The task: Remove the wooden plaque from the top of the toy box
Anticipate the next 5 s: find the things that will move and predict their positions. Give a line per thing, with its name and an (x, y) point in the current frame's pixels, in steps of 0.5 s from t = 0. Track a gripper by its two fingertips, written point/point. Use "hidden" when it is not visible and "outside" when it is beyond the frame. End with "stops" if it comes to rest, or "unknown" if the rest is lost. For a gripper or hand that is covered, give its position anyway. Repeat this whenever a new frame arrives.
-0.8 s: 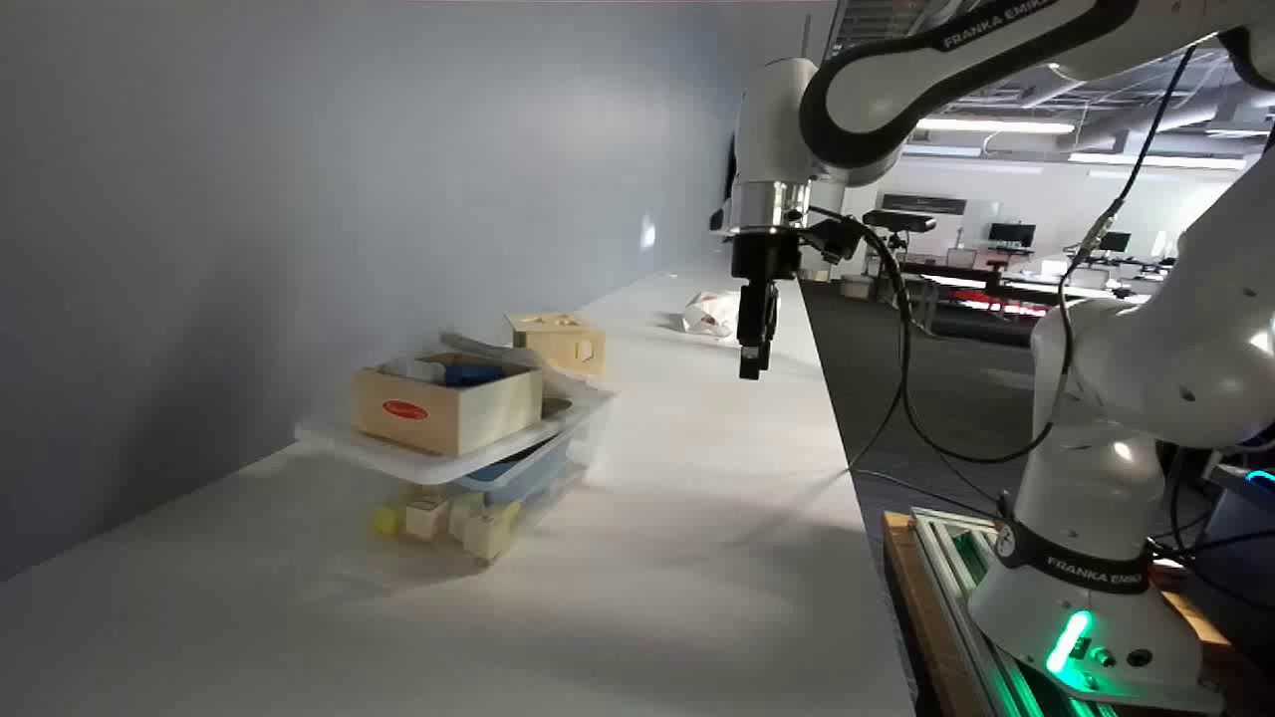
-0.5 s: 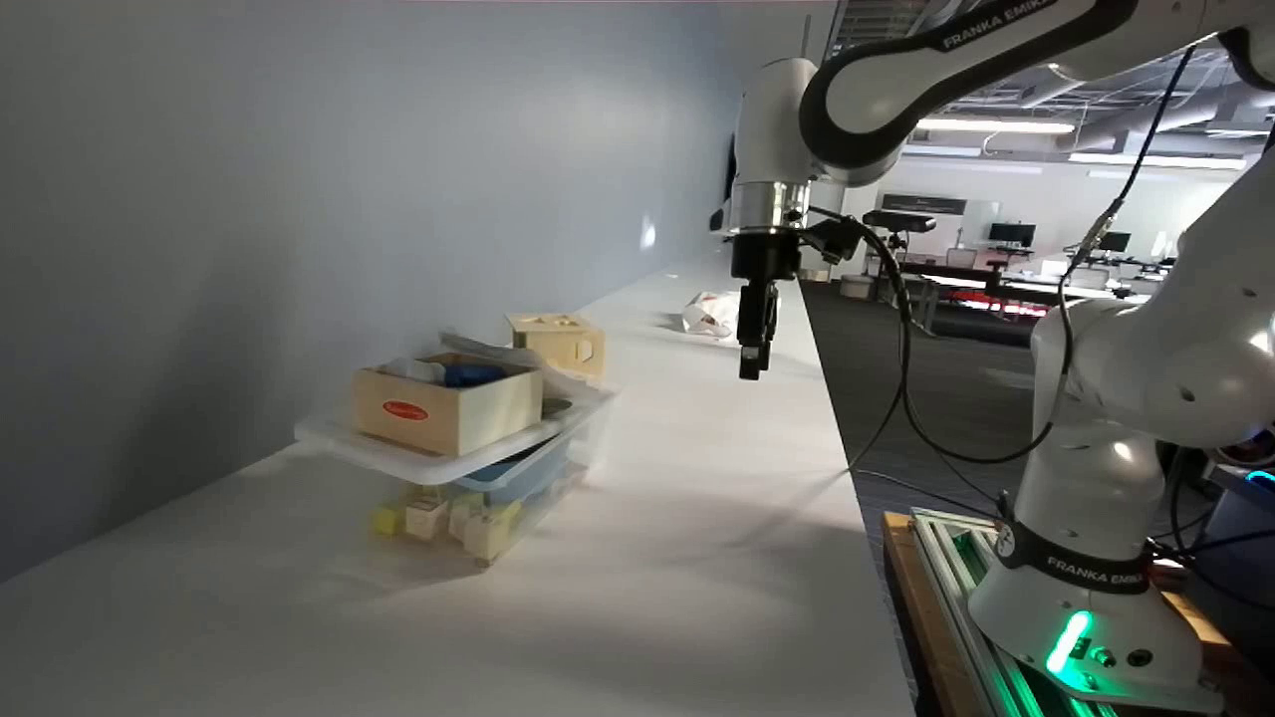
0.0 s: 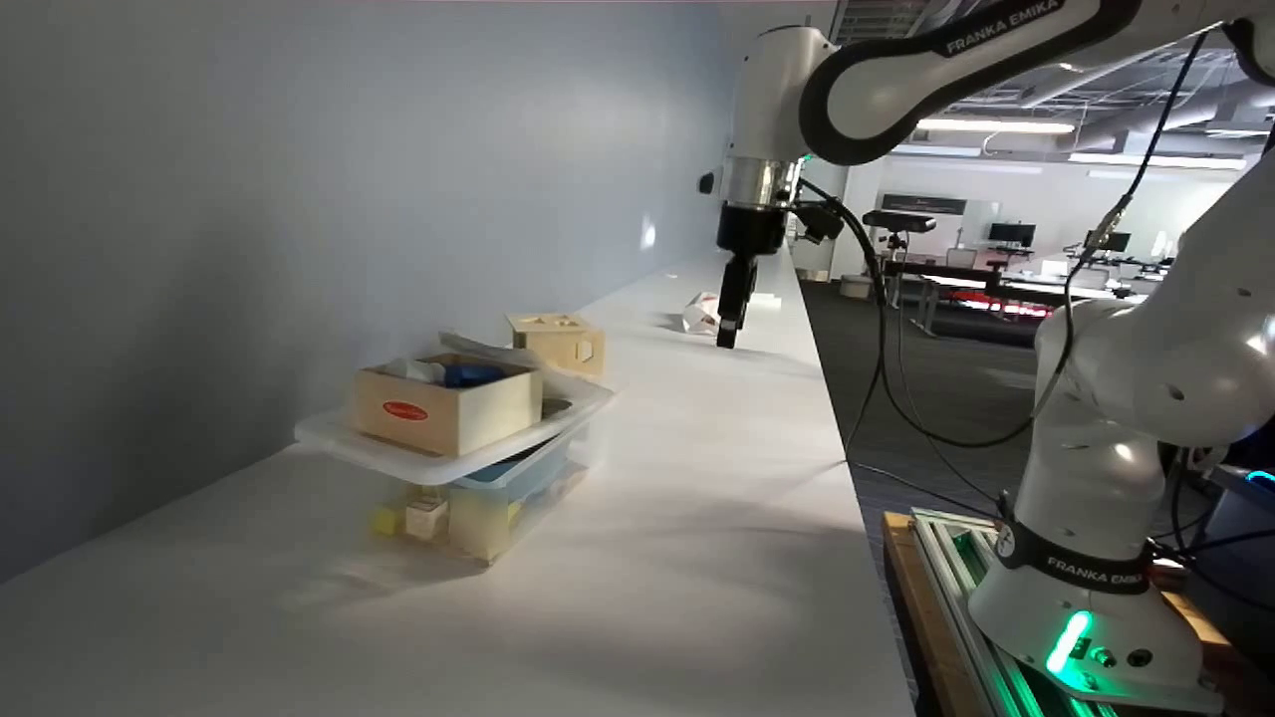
wooden plaque: (552, 321) (552, 321) (552, 321) (552, 321) (552, 321) (552, 321) (552, 321) (548, 321) (543, 321) (535, 321) (525, 323)
gripper: (734, 329)/(724, 346) (677, 270)/(670, 300) (619, 248)/(619, 289) (587, 246)/(591, 291) (588, 249)/(591, 295) (599, 268)/(594, 314) (594, 287)/(589, 330) (583, 305)/(581, 328) (574, 303)/(572, 336) (557, 311)/(556, 332) (524, 314)/(525, 347)

